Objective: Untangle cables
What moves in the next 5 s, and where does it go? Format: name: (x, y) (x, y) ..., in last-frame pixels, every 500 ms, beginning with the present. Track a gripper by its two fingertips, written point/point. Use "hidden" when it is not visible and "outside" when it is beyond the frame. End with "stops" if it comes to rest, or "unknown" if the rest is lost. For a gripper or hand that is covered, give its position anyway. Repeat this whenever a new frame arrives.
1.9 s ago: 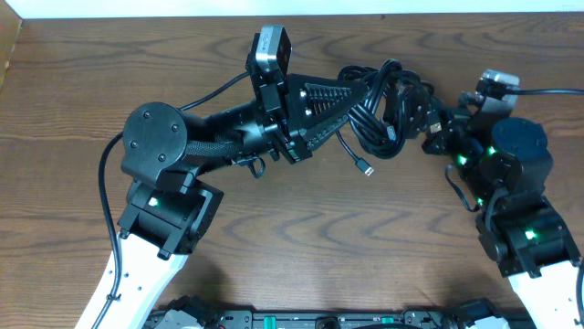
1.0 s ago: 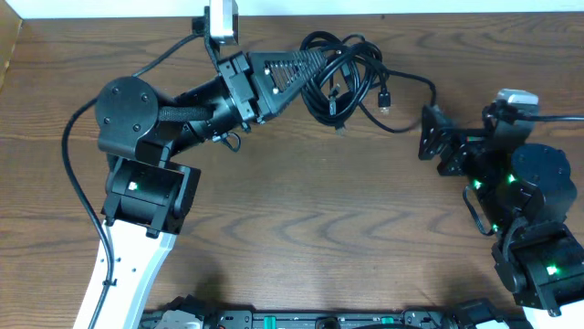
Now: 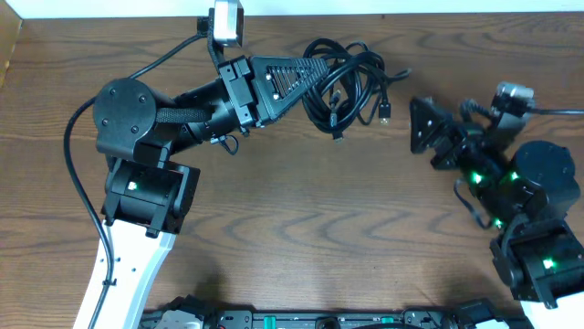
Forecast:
tangled black cable bundle: (347, 86) (345, 93) (332, 97) (330, 108) (332, 122) (365, 163) (385, 188) (389, 188) (389, 182) (408, 165) (417, 155)
robot's left gripper: (326, 68)/(326, 67) (327, 77)/(326, 77) (328, 80)/(328, 80) (327, 90)/(326, 90) (337, 115)/(337, 117) (362, 165)/(361, 166) (380, 204)/(379, 207) (379, 205)/(378, 208) (388, 181)/(372, 225) (367, 157)/(386, 169) (368, 141)/(403, 165)
robot's right gripper: (412, 97)/(456, 100) (386, 65)/(425, 68) (384, 97)/(425, 104) (387, 114)/(434, 113) (381, 174)/(424, 134) (378, 194)/(416, 143) (378, 196)/(402, 152) (386, 183)/(386, 182) (394, 172)/(395, 171) (421, 150)/(422, 150) (433, 147)/(434, 146)

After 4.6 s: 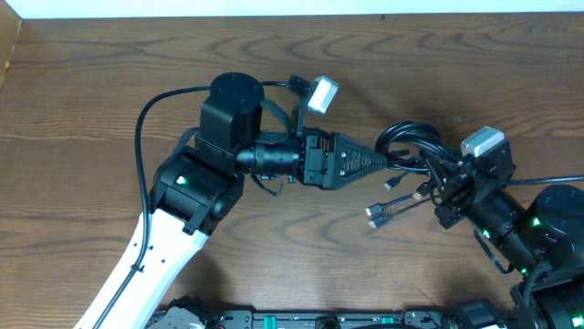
robot's left gripper: (362, 152)/(386, 163) (372, 142)/(408, 171) (379, 130)/(409, 156) (391, 139)/(393, 141) (403, 139)/(405, 140) (382, 149)/(383, 150) (358, 148)/(381, 164) (378, 153)/(400, 165) (384, 150)/(406, 159) (391, 149)/(392, 149) (387, 147)/(397, 150)
robot's right gripper: (425, 148)/(426, 147) (434, 147)/(434, 147) (429, 149)/(430, 149) (424, 153)/(425, 153) (433, 151)/(433, 151) (431, 156)/(431, 155) (438, 153)/(438, 153) (434, 151)/(435, 151) (425, 153)/(425, 152) (422, 155)/(423, 154) (421, 156)/(422, 155)

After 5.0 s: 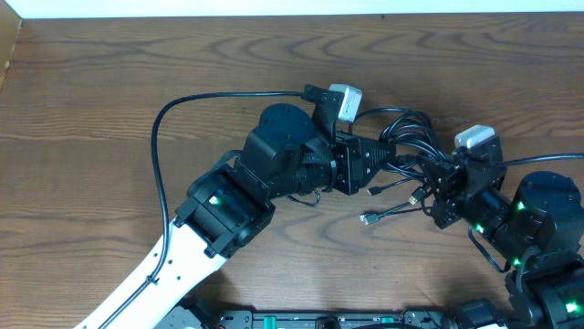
robot's left gripper: (387, 147)/(397, 150) (393, 143)/(395, 144) (411, 127)/(412, 128) (384, 151)/(386, 151) (376, 149)/(377, 149) (367, 150)/(394, 156) (374, 147)/(400, 152) (383, 146)/(408, 152) (386, 144)/(410, 149) (386, 141)/(405, 144) (381, 144)/(401, 149)

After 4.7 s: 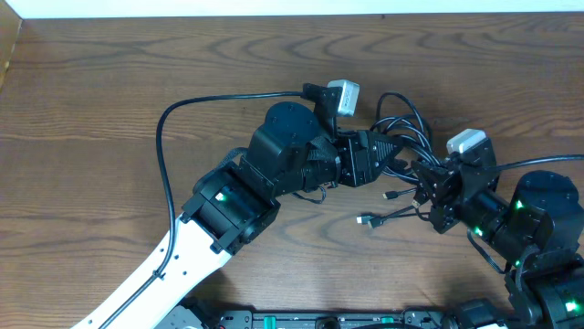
tangled black cable bundle: (402, 152) (401, 153) (400, 154) (400, 154) (399, 157) (402, 165) (397, 165) (395, 161) (386, 158) (377, 162) (371, 170)
robot's left gripper: (384, 142)/(404, 145) (378, 144)/(398, 148) (375, 140)/(396, 145) (382, 135)/(391, 137) (388, 136)/(390, 136) (381, 130)/(383, 131) (338, 138)/(344, 138) (345, 155)/(357, 160) (348, 161)/(366, 172) (348, 154)/(372, 170) (369, 161)/(377, 168)
robot's right gripper: (414, 161)/(415, 161) (411, 164)/(411, 163) (407, 165)/(407, 164) (405, 163)/(405, 162) (404, 164)/(405, 164) (413, 173)/(414, 173) (414, 168)/(415, 168) (412, 160)/(413, 160) (399, 154)/(400, 154) (390, 160)/(391, 160) (388, 166)/(388, 165)

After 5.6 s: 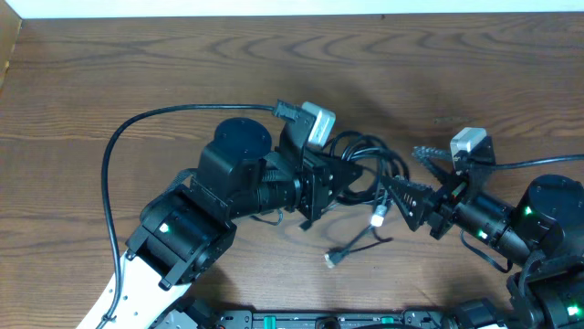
tangled black cable bundle: (363, 181) (357, 192) (371, 203) (377, 197) (362, 186) (354, 189) (356, 200) (360, 209) (366, 209) (365, 207) (365, 216)
robot's left gripper: (357, 169)/(360, 171) (351, 179)/(353, 182) (368, 193)/(369, 197) (382, 179)/(383, 183) (357, 151)/(360, 154) (351, 158)/(353, 161) (350, 160)/(353, 163) (368, 181)/(370, 185) (374, 190)/(375, 193) (363, 202)/(365, 206) (364, 214)/(365, 219)
robot's right gripper: (384, 177)/(415, 152) (394, 163)/(436, 146) (383, 177)/(421, 152) (380, 200)/(410, 174) (388, 184)/(423, 162) (383, 179)/(417, 148) (377, 186)/(407, 147) (375, 186)/(404, 144) (376, 176)/(407, 146) (394, 160)/(436, 141) (422, 152)/(475, 147)

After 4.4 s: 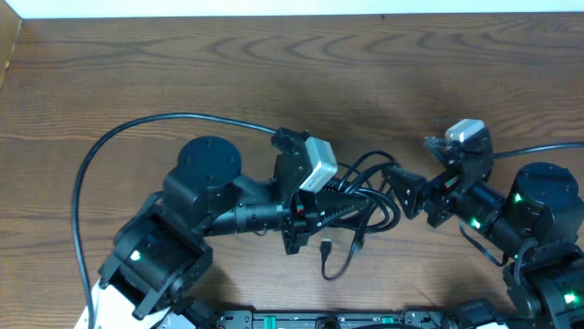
tangled black cable bundle: (365, 205) (365, 214) (362, 217) (345, 198) (328, 179) (339, 177) (370, 186) (382, 168) (385, 152) (381, 157) (368, 167)
robot's left gripper: (364, 198)/(366, 203) (364, 212)/(365, 217) (356, 215)/(357, 219) (334, 176)/(337, 179) (327, 162)/(330, 164) (343, 159)/(346, 161) (371, 173)/(374, 175) (347, 154)/(381, 179) (343, 151)/(363, 159) (348, 153)/(357, 157) (352, 155)/(353, 156)
robot's right gripper: (388, 165)/(427, 143) (417, 152)/(469, 145) (446, 147)/(504, 152) (416, 177)/(468, 165) (376, 196)/(409, 160) (367, 208)/(384, 157) (375, 185)/(375, 184) (386, 161)/(386, 160) (390, 151)/(390, 150) stops

